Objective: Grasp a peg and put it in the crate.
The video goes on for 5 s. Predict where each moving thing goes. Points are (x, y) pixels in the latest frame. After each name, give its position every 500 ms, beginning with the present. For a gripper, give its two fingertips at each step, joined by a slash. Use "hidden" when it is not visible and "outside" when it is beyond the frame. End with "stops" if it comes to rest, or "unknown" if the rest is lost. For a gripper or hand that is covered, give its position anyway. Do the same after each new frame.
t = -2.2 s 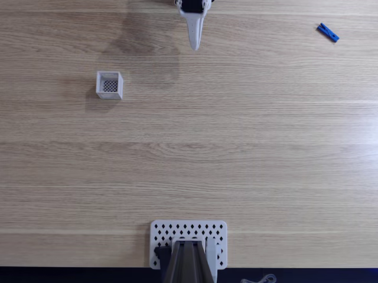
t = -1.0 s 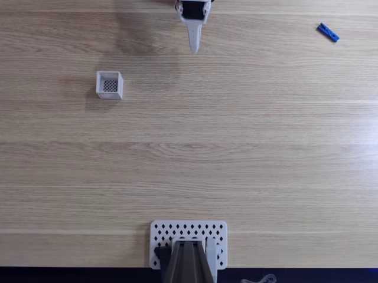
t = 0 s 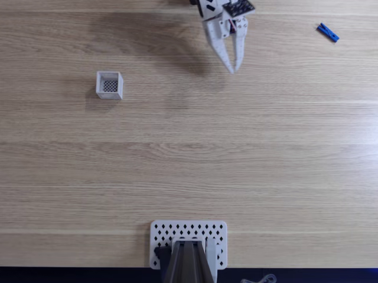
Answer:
blue clothes peg: (328, 32) (328, 32) (328, 32) (328, 32) (328, 32) (328, 32) (328, 32) (328, 32) (327, 34) (321, 54) (243, 73)
gripper: (237, 69)/(237, 69) (289, 37)/(289, 37) (301, 22)/(301, 22) (313, 23)/(313, 23) (324, 25)/(331, 18) (321, 34)/(333, 23) (317, 38)/(329, 28) (319, 40)/(331, 30) (319, 38)/(321, 36) (323, 52)/(325, 50) (225, 95)/(228, 95)

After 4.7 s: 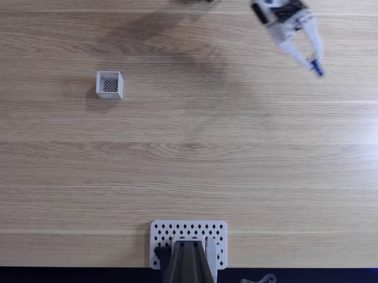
blue clothes peg: (317, 67) (193, 77) (115, 83) (107, 83) (99, 83) (109, 87) (115, 89) stops
gripper: (303, 70)/(306, 68) (164, 93)/(166, 93) (115, 78)/(117, 79) (104, 74)/(106, 75) (105, 80)/(106, 81) (104, 81)/(107, 83) (110, 84)/(110, 84) (165, 83)/(165, 83) (197, 56)/(197, 56) (201, 49)/(201, 49) (199, 47)/(199, 47)

